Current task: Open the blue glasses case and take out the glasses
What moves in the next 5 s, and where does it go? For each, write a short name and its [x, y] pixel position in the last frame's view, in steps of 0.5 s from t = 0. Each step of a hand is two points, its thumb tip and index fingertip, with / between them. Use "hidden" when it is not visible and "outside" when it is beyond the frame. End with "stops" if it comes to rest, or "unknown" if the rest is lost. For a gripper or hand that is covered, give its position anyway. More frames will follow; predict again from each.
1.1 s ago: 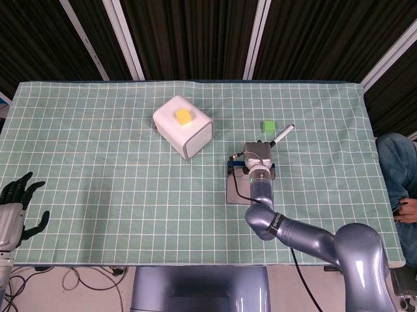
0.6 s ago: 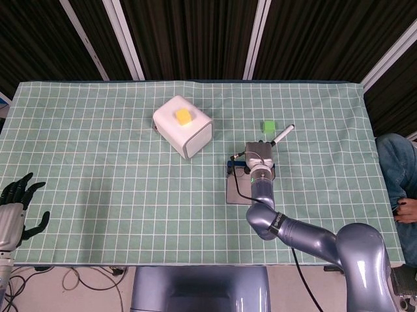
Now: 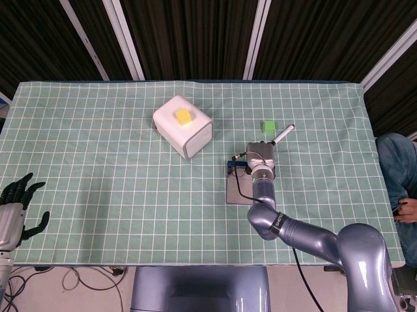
blue glasses case: [251, 183] [251, 183] [248, 181] [242, 180] [237, 177] [237, 177] [238, 177] [238, 176] [240, 171] [243, 159] [265, 146]
thin-framed glasses: [248, 171] [248, 171] [246, 170] [240, 168] [236, 167] [236, 170] [237, 175] [240, 192] [241, 197] stops
right robot hand: [248, 170]/[251, 153] [248, 170]/[251, 153] [247, 169]/[250, 152] [241, 167]/[244, 150] [237, 166]/[239, 149] [236, 167]/[236, 150] [236, 167]/[236, 151] [237, 166]/[237, 149] [239, 161]/[240, 144] [245, 150]/[247, 131] [268, 138]/[270, 118]

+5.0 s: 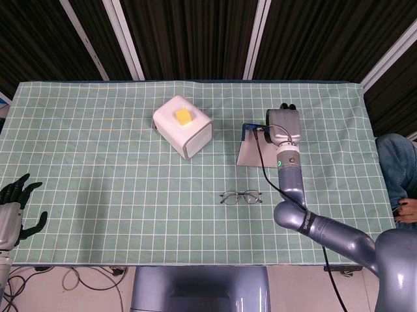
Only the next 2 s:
blue glasses case: [265, 146] [284, 142] [285, 151] stops
right robot hand: [268, 138]/[270, 118] [288, 134]/[291, 114] [289, 145]/[291, 116] [290, 148]/[294, 110] [345, 164]/[355, 121]

